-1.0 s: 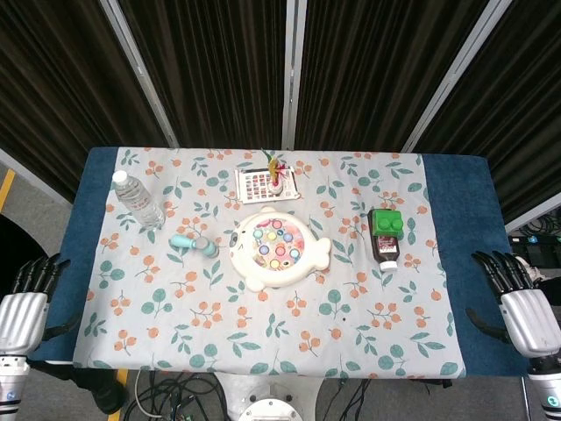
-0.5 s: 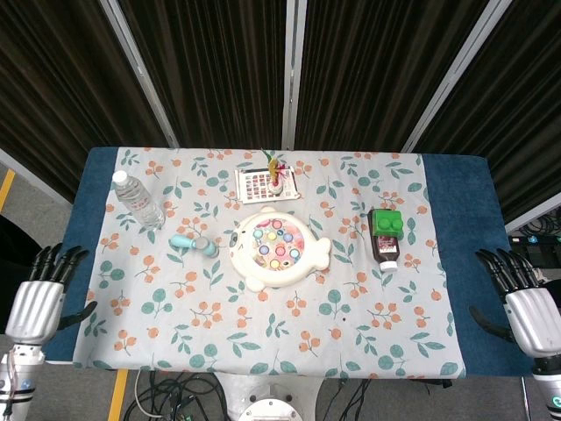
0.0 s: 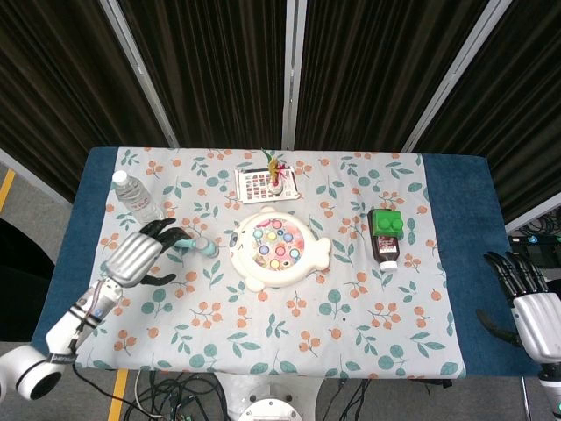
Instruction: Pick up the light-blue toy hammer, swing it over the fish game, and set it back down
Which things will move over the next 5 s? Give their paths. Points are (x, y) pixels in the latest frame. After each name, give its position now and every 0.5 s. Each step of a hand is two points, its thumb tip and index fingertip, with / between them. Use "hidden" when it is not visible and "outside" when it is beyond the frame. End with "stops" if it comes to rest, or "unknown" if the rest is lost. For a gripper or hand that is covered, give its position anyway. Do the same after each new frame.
light-blue toy hammer: (195, 245) (195, 245) (195, 245) (195, 245) (195, 244) (195, 239) (208, 233) (231, 230) (242, 227) stops
left robot hand: (175, 275)/(191, 237) (193, 255)/(207, 223) (201, 256)/(209, 234) (201, 252)/(208, 235) (200, 247)/(204, 233) (198, 243)/(200, 231) (210, 238)/(211, 227) (230, 235)/(231, 223) (240, 232)/(242, 221) stops

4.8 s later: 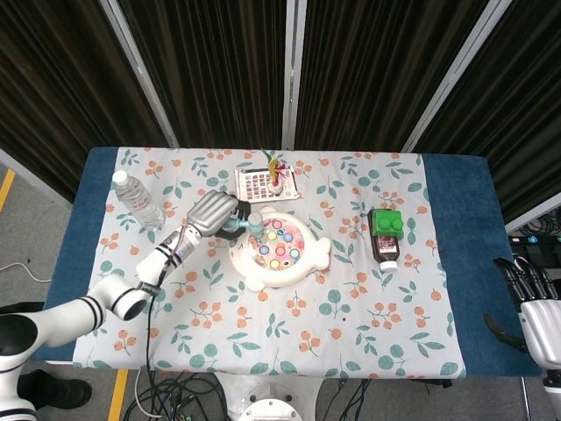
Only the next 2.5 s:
light-blue toy hammer: (244, 225) (240, 223) (184, 237) (181, 248) (179, 258) (180, 255)
left robot hand: (245, 230)/(245, 218) (241, 227)/(241, 216) (187, 242)/(183, 232) (183, 254)/(185, 240) (182, 265)/(191, 233) (182, 262)/(191, 228)

